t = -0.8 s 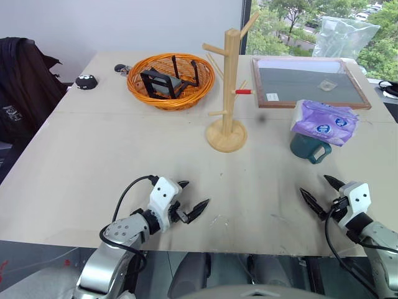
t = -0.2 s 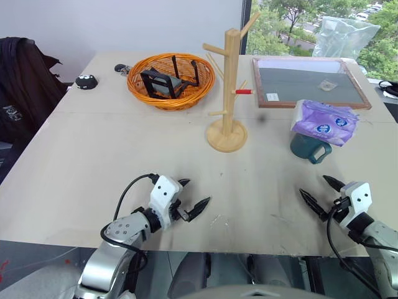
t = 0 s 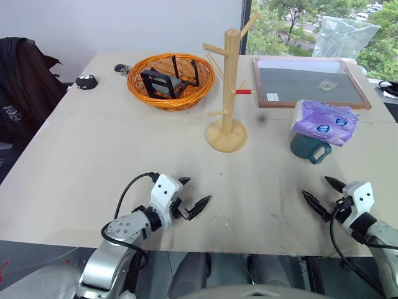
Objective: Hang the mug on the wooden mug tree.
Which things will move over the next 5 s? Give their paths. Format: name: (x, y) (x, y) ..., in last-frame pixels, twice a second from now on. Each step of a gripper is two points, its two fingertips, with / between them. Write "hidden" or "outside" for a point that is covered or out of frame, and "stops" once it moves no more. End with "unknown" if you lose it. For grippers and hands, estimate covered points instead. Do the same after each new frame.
purple tissue pack: (325, 122) (325, 122) (325, 121) (324, 113) (379, 145) hidden (387, 196) stops
teal mug with yellow interior: (312, 139) (312, 139) (312, 139) (312, 139) (312, 139) (312, 139) (312, 139) (313, 137) (311, 140) (303, 124) (275, 106)
left gripper: (191, 178)/(211, 195) (204, 161)/(223, 183) (216, 148)/(234, 174) (223, 142)/(240, 169) (261, 132)/(275, 164) (266, 136)/(277, 168) (263, 137)/(274, 169) (264, 135)/(276, 167) (262, 134)/(275, 166) (231, 127)/(250, 153) (202, 119)/(227, 138)
right gripper: (302, 189)/(325, 176) (343, 155)/(376, 136) (306, 137)/(329, 120) (292, 121)/(307, 114) (355, 149)/(371, 149) (344, 152)/(371, 149) (322, 153)/(343, 151) (318, 152)/(330, 151) (324, 148)/(332, 145) (322, 123)/(327, 118) (289, 96)/(292, 90)

